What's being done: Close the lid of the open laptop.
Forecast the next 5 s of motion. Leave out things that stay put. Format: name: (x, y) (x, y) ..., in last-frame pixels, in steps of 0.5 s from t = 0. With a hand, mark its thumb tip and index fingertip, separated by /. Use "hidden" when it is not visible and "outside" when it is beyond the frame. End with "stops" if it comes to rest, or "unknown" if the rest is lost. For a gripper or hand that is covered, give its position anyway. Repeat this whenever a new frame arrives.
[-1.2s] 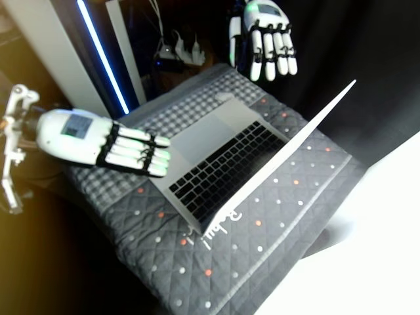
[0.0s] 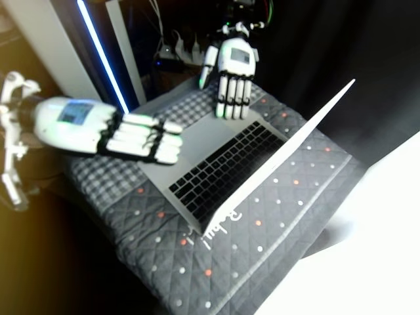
silver laptop: (230, 159) (230, 159) (230, 159) (228, 157) (225, 154) (222, 150) (215, 146) (211, 147) (212, 154) (213, 158) (213, 158)
left robot hand: (154, 121)/(181, 129) (188, 100)/(223, 106) (220, 86)/(263, 88) (227, 78)/(268, 85) (221, 74)/(257, 93) (216, 71)/(245, 100) (200, 75)/(224, 101) (180, 91)/(198, 111) (168, 114)/(181, 131) (161, 123)/(175, 140) (157, 122)/(171, 140)
right robot hand: (201, 87)/(219, 117) (202, 87)/(220, 116) (204, 87)/(222, 117) (205, 88)/(222, 117) (205, 88)/(222, 117) (205, 88)/(222, 117) (205, 81)/(221, 110) (209, 67)/(221, 81) (227, 53)/(232, 56) (239, 48)/(242, 50) (244, 48)/(247, 49)

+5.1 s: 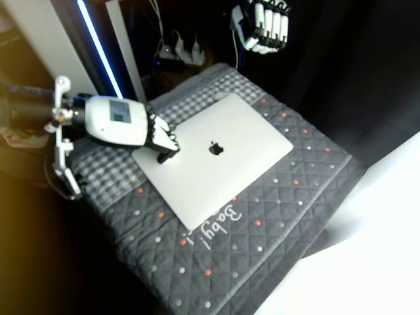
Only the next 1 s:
left robot hand: (156, 122)/(171, 140) (156, 123)/(171, 140) (169, 116)/(196, 122)
right robot hand: (245, 48)/(248, 49) (247, 49)/(251, 48) (251, 49)/(257, 48)

